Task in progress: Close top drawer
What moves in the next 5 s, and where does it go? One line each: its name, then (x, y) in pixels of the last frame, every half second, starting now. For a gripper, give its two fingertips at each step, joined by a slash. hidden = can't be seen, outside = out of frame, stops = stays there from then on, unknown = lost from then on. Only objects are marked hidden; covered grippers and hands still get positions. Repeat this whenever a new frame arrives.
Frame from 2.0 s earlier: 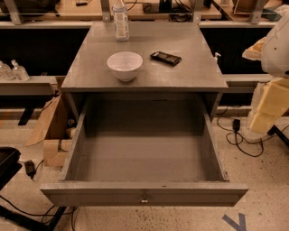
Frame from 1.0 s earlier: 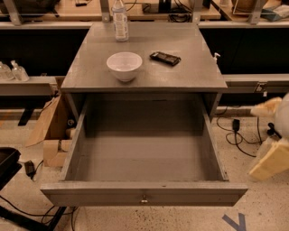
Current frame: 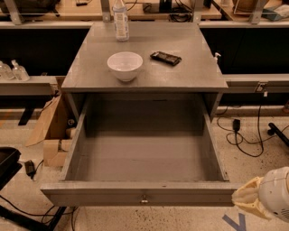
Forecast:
gray top drawer: (144, 149) (144, 149) (144, 149) (144, 147) (144, 145) (144, 140) (144, 132) (145, 128) (144, 123) (145, 118) (145, 113)
yellow-fingered robot gripper: (233, 195)/(233, 201) (224, 201)/(224, 206) (198, 216)/(199, 222) (189, 210)/(190, 217) (180, 205)/(181, 212) (173, 199)/(174, 206) (172, 192)/(173, 197) (169, 174)/(170, 178) (169, 165)/(170, 169) (170, 155)/(170, 159) (170, 148)/(171, 151)

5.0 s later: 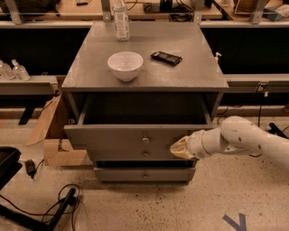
gray top drawer: (145, 113) (145, 112) (144, 110) (144, 108) (144, 106) (144, 105) (144, 105) (144, 104) stops
yellow-fingered robot gripper: (170, 148)/(171, 151) (171, 142)/(172, 145) (171, 138)/(172, 141) (171, 134)/(172, 137) (171, 130)/(172, 133) (171, 127)/(171, 130) (171, 126)/(171, 129) (171, 125)/(169, 135) (173, 120)/(166, 150) (173, 121)/(166, 147) (172, 123)/(166, 137)

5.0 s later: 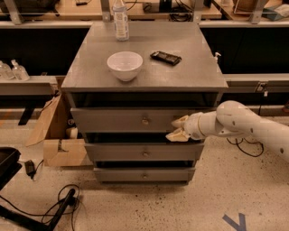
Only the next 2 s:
yellow-fingered robot gripper: (172, 123)/(166, 137) (190, 129)/(187, 139) (208, 134)/(207, 142) (220, 138)/(221, 144) (219, 139)/(220, 145)

